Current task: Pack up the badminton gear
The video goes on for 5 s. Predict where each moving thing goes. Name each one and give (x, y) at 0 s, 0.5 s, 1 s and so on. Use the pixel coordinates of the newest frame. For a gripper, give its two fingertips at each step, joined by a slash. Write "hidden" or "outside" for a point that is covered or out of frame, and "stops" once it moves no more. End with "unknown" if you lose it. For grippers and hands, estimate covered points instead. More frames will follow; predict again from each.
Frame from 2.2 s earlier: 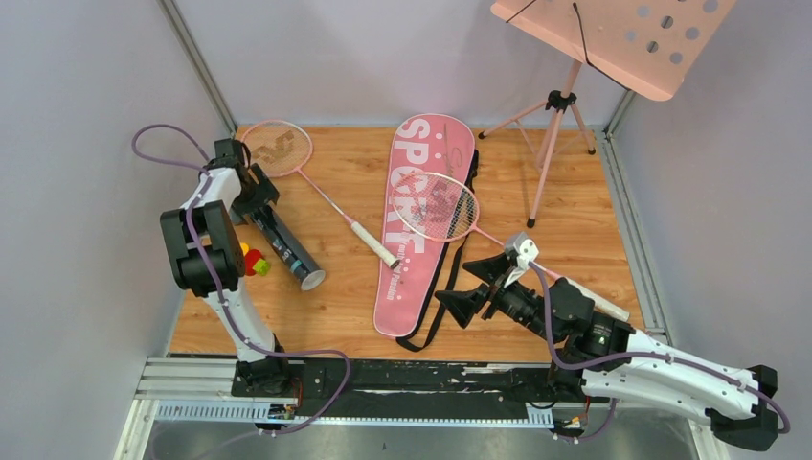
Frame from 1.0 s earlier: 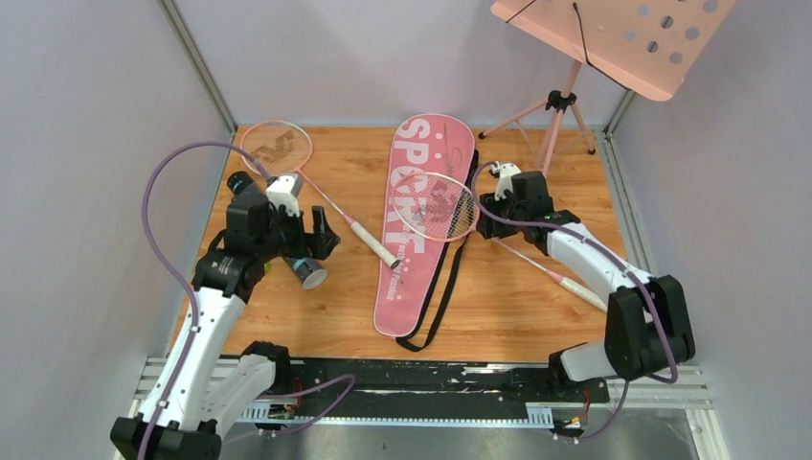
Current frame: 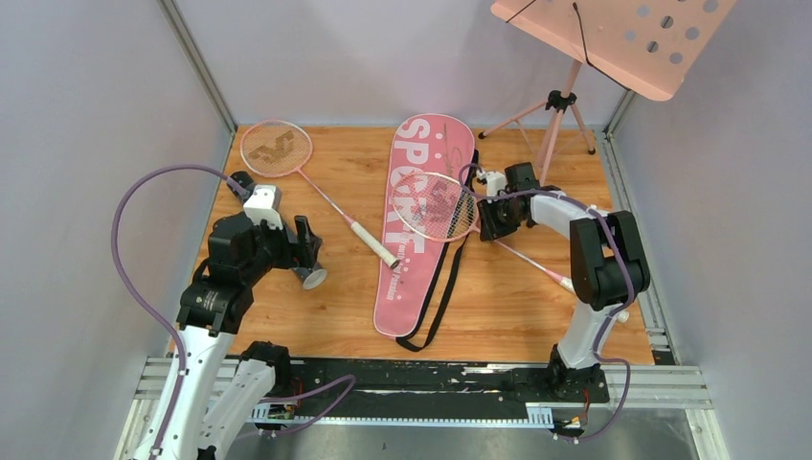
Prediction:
pink badminton racket: (507, 247) (489, 241) (461, 236) (428, 262) (422, 263) (423, 259) (429, 271) (458, 280) (480, 298) (487, 303) (485, 310)
robot's left gripper: (283, 237)/(319, 239) (282, 237)/(318, 239) (294, 240)/(327, 243) (338, 206)/(360, 210) (360, 196)/(365, 196) (372, 191)/(372, 191) (359, 186)/(372, 192) (370, 234)/(388, 240) (416, 269)/(434, 279) (426, 270)/(442, 281) (435, 274)/(435, 274)
robot's right gripper: (482, 238)/(489, 235) (475, 227)/(477, 226) (445, 215)/(447, 215) (405, 247)/(407, 246) (409, 245)/(411, 244) (409, 264)/(411, 261) (417, 270)/(417, 269) (452, 256)/(453, 256) (477, 276)/(479, 277) (486, 284)/(488, 285) (484, 287)/(486, 288)

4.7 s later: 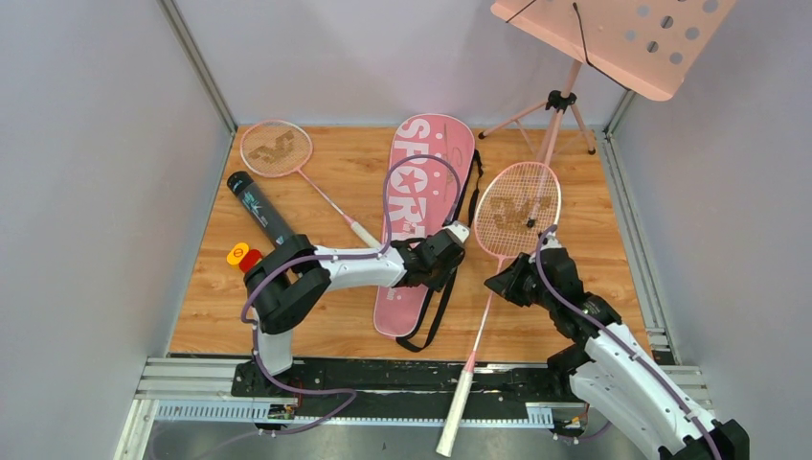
pink badminton racket: (488, 305) (484, 313) (477, 319) (469, 323) (460, 322) (449, 306) (438, 266) (434, 252) hidden hidden hidden
pink racket bag: (422, 221) (422, 222) (422, 223) (422, 224) (423, 225) (424, 227) (424, 230) (426, 233) stops
robot's right gripper: (486, 283)/(488, 284) (481, 288)/(482, 289) (473, 295)/(475, 296) (465, 300)/(466, 301) (450, 304)/(451, 305) (437, 280)/(438, 281) (429, 239)/(431, 240) (428, 228)/(429, 229) (431, 211)/(432, 212) (428, 206)/(429, 207) (429, 212)/(442, 223)

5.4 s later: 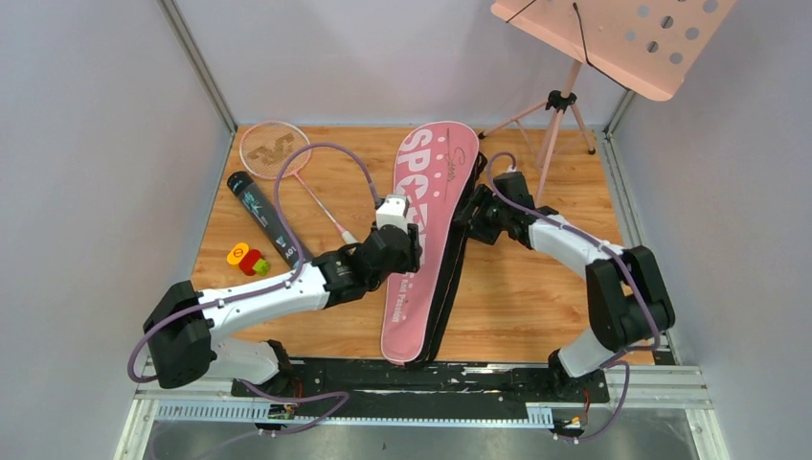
pink badminton racket: (316, 198) (316, 199) (316, 199) (316, 200) (318, 201) (327, 202) (352, 217) (372, 245) (380, 249) (405, 265) (433, 284)
robot's left gripper: (401, 245)/(419, 247) (327, 219)/(342, 214) (320, 210)/(331, 205) (317, 212)/(326, 207) (323, 210)/(324, 209) (327, 204)/(327, 203) (350, 214)/(350, 214) (372, 250)/(372, 250) (379, 252)/(379, 252) (376, 260)/(380, 259) (373, 265)/(386, 265)
robot's right gripper: (451, 221)/(467, 233) (466, 229)/(481, 239) (466, 232)/(479, 240) (462, 233)/(475, 240) (455, 238)/(467, 245) (452, 241)/(464, 245) (442, 236)/(452, 241) (401, 238)/(410, 244) (385, 228)/(392, 235) (380, 229)/(381, 230) (400, 244)/(401, 245)

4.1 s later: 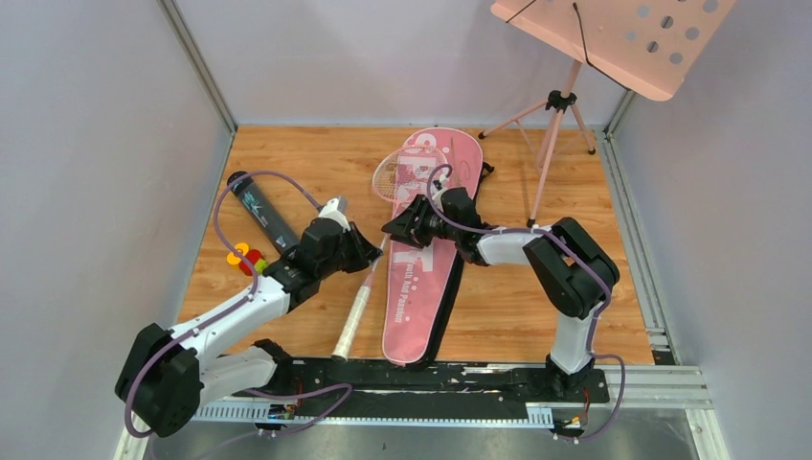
pink badminton racket: (381, 249) (409, 268) (437, 286) (466, 308) (471, 313) (476, 318) (479, 322) (467, 327) (458, 329) (451, 327) (447, 325)
pink racket bag: (429, 241) (429, 241) (429, 241) (429, 241) (428, 241) (427, 241) (425, 240) (423, 242) (421, 242) (415, 244) (404, 246)
robot's left gripper: (380, 251)/(380, 251) (374, 259)/(382, 256) (376, 267)/(389, 267) (409, 278)/(427, 286) (435, 280)/(456, 292) (437, 284)/(442, 287) (439, 280)/(439, 280) (434, 281)/(434, 281) stops
robot's right gripper: (384, 227)/(390, 234) (381, 230)/(382, 231) (407, 250)/(408, 250) (464, 294)/(466, 295) (489, 303)/(491, 304) (485, 308)/(487, 309) (475, 311)/(477, 312) (462, 316)/(463, 317) (451, 320)/(452, 321) (443, 313)/(444, 313) (436, 318)/(437, 318)

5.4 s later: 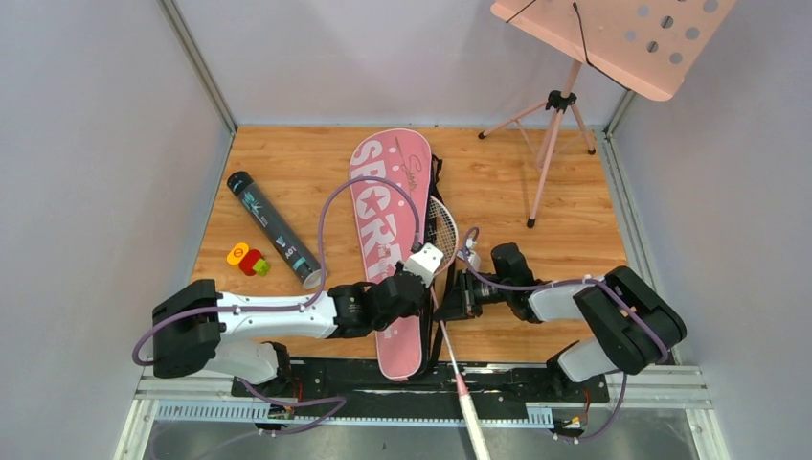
pink badminton racket: (445, 327) (433, 319) (435, 313) (434, 313) (433, 313) (433, 313) (433, 315) (434, 319) (433, 317) (426, 298) (419, 274)
robot's left gripper: (424, 283)/(424, 283) (419, 286)/(419, 286) (424, 289)/(424, 289) (411, 286)/(421, 293) (400, 272)/(425, 283) (398, 267)/(425, 278) (415, 275)/(415, 275) (417, 278)/(417, 278) (419, 277)/(419, 277) (413, 278)/(413, 278) (412, 285)/(412, 285)
robot's right gripper: (432, 316)/(433, 317) (418, 297)/(419, 298) (423, 290)/(424, 291) (424, 292)/(425, 293) (423, 292)/(424, 293) (423, 292)/(424, 292) (423, 293)/(424, 294) (424, 306)/(425, 307) (421, 304)/(422, 304) (414, 282)/(415, 282) (409, 252)/(410, 253)

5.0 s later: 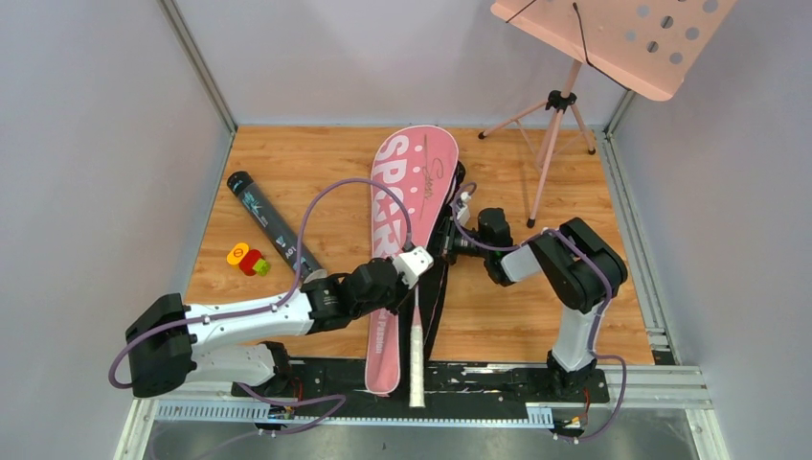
pink racket bag: (411, 255) (416, 257) (415, 260) (412, 262) (411, 264) (411, 264) (411, 264) (406, 268) (397, 273) (397, 272) (398, 266)
robot's left gripper: (412, 285)/(412, 285) (417, 284)/(417, 284) (414, 282)/(416, 283) (411, 280)/(419, 285) (400, 281)/(414, 289) (403, 291)/(414, 297) (404, 288)/(416, 295) (400, 283)/(415, 293) (394, 279)/(416, 296) (387, 288)/(409, 305) (386, 295)/(386, 295)
robot's right gripper: (409, 251)/(410, 252) (409, 234)/(409, 235) (409, 231)/(414, 238) (427, 246)/(440, 259) (443, 242)/(461, 257) (447, 239)/(465, 252) (440, 242)/(455, 253) (438, 244)/(439, 245) (414, 242)/(415, 243) (420, 241)/(421, 242) (419, 234)/(424, 243)

